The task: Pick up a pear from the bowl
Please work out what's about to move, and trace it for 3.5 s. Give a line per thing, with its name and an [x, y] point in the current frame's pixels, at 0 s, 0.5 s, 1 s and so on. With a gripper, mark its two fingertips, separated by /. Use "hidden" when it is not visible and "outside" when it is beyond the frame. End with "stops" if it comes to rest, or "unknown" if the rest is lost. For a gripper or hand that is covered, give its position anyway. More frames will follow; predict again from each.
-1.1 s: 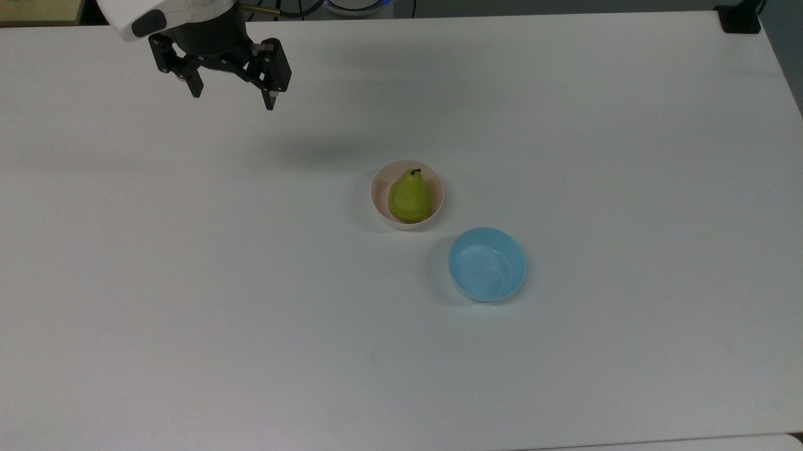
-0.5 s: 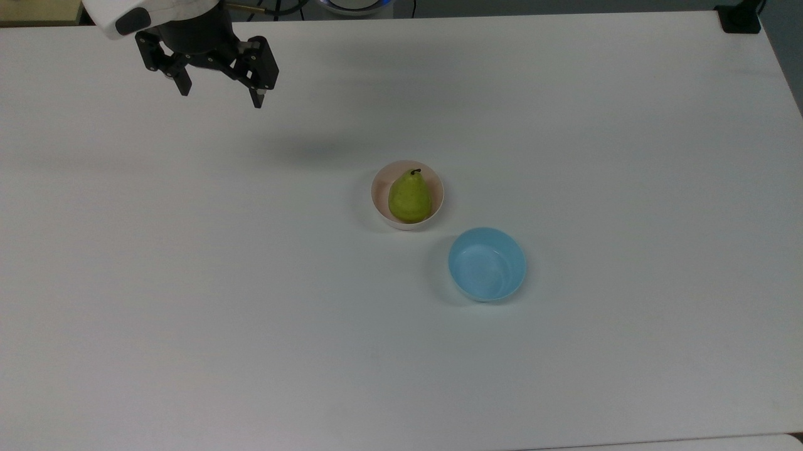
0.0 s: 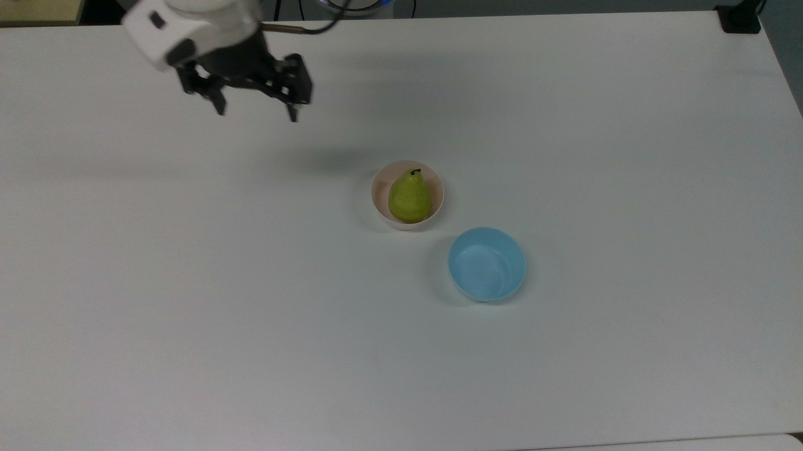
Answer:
green pear: [410, 197] [410, 197] [410, 197] [412, 195] [388, 186] [334, 181] [299, 198] [294, 203]
gripper: [227, 110]/[292, 116] [366, 156]/[426, 147] [387, 191]/[438, 182] [399, 197]/[432, 190] [384, 176]/[420, 169] [290, 171]/[328, 168] [275, 192]/[310, 190] [260, 199]/[315, 195]

